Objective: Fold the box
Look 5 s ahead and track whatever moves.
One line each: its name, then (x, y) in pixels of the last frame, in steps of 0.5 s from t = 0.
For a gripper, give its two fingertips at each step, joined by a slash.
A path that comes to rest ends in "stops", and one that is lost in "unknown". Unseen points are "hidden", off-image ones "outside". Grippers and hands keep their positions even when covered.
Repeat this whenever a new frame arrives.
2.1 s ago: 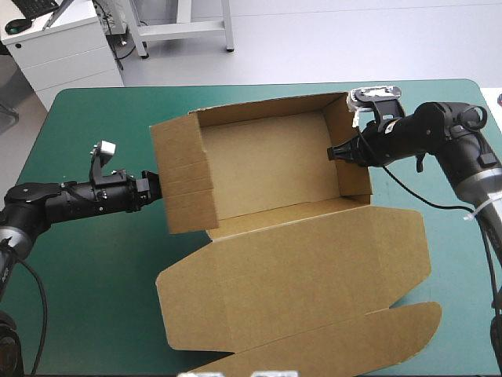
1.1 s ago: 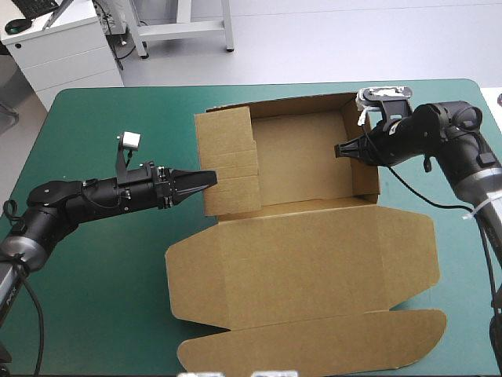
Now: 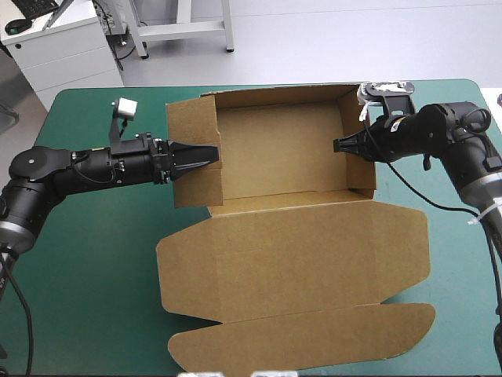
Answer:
brown cardboard box: (293, 231) (291, 233) (291, 234) (291, 237) (277, 225) (270, 225) (262, 224) (275, 223) (288, 225) (292, 225) (286, 225)
left gripper: (217, 151)/(218, 157) (236, 140)/(236, 147) (203, 120)/(203, 125) (116, 85)/(116, 90) (78, 129)/(79, 133) (98, 164)/(98, 169) (134, 163)/(134, 167) (179, 153)/(179, 158) (202, 147)/(202, 153) (212, 141)/(212, 147) (215, 141)/(214, 147)
right gripper: (344, 145)/(351, 146) (344, 147)/(351, 148) (344, 149)/(351, 150) (346, 152)/(353, 153) (344, 148)/(350, 151) (339, 149)/(345, 151) (330, 146)/(336, 148) (327, 139)/(333, 141) (334, 139)/(341, 140) stops

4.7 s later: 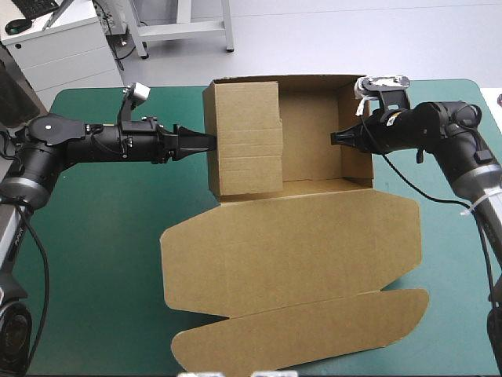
brown cardboard box: (293, 225) (281, 225) (268, 226) (258, 226) (258, 228) (276, 248) (279, 252) (282, 255) stops
left gripper: (216, 140)/(216, 145) (214, 142)/(214, 148) (212, 145)/(212, 151) (206, 147)/(203, 152) (195, 147)/(188, 148) (209, 165)/(203, 166) (215, 178)/(201, 178) (221, 191)/(199, 189) (203, 152)/(171, 149) (181, 137)/(142, 132) (145, 223)/(109, 211)
right gripper: (340, 138)/(347, 140) (332, 140)/(339, 142) (325, 142)/(332, 143) (319, 144)/(326, 145) (322, 147)/(329, 148) (328, 160)/(336, 160) (322, 169)/(343, 168) (315, 178)/(351, 176) (321, 172)/(357, 169) (325, 168)/(361, 164) (316, 175)/(353, 171)

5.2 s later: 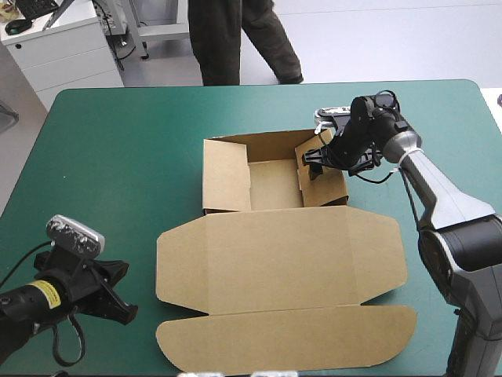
brown cardboard box: (282, 255) (284, 254) (339, 208) (371, 206) (404, 204) (416, 203) stops
left gripper: (127, 265)/(93, 251) (120, 280)/(85, 268) (120, 280)/(85, 268) (120, 280)/(85, 268) (121, 280)/(85, 268) (120, 280)/(84, 268) (119, 280)/(84, 268) (119, 274)/(94, 268) (108, 284)/(103, 280) (104, 292)/(98, 289) (104, 292)/(98, 289)
right gripper: (312, 178)/(349, 174) (329, 182)/(342, 179) (386, 135)/(394, 135) (429, 143)/(440, 145) (472, 150)/(485, 155) (472, 157)/(491, 154) (446, 165)/(472, 148) (395, 215)/(426, 205) (406, 261)/(420, 257) (416, 283)/(422, 281) (420, 287)/(426, 284)

